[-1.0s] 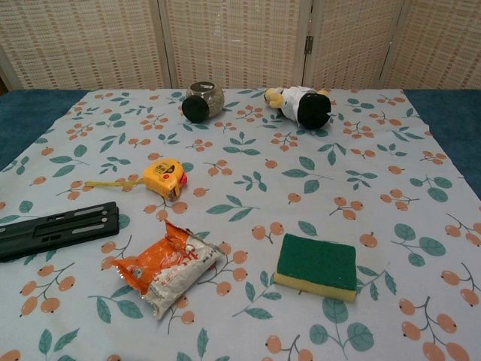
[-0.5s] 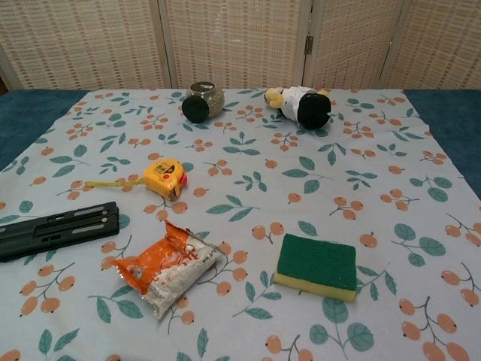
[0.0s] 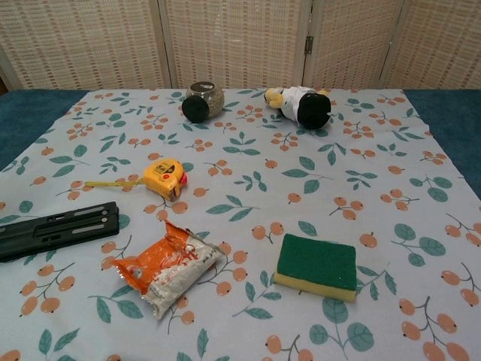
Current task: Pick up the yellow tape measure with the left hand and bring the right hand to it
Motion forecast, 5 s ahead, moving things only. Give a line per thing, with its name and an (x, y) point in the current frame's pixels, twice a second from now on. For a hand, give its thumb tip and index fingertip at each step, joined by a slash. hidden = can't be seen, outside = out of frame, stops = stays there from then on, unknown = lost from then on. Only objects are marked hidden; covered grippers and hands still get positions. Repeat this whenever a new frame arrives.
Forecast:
yellow tape measure: (165, 179) (165, 179) (165, 179) (165, 179) (165, 179) (164, 176) (164, 170) (167, 143) (195, 108) (218, 102) (229, 97)
left robot hand: outside (60, 169)/(106, 94) (112, 183)/(161, 123) (128, 193)/(177, 147) (145, 194)/(185, 159) (150, 193)/(182, 163) (154, 187)/(179, 154) (160, 164)/(181, 124) (189, 132)/(205, 87) (213, 126)/(223, 80) (225, 121)/(231, 75)
right robot hand: outside outside outside outside outside outside outside (441, 126)/(413, 23) (336, 108)/(318, 9) (277, 90)/(288, 9) (255, 96)/(249, 3)

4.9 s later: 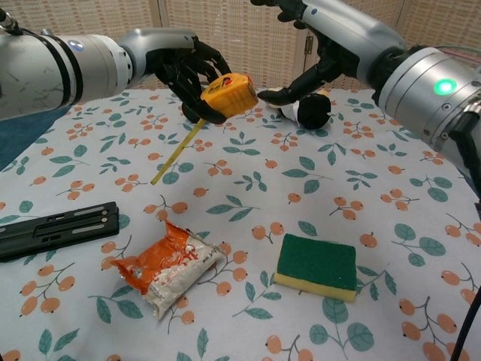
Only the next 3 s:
yellow tape measure: (228, 96) (229, 98) (225, 96) (222, 92) (220, 84) (214, 79) (195, 89)
left robot hand: (225, 120)/(230, 75) (227, 123)/(233, 76) (222, 120)/(226, 75) (220, 116)/(223, 72) (218, 108)/(220, 63) (213, 103)/(213, 59) (194, 112)/(196, 68)
right robot hand: (258, 95)/(251, 2) (245, 99)/(240, 8) (258, 78)/(272, 7) (265, 62)/(275, 23) (264, 60)/(260, 47) (262, 58)/(262, 51) (289, 39)/(288, 33)

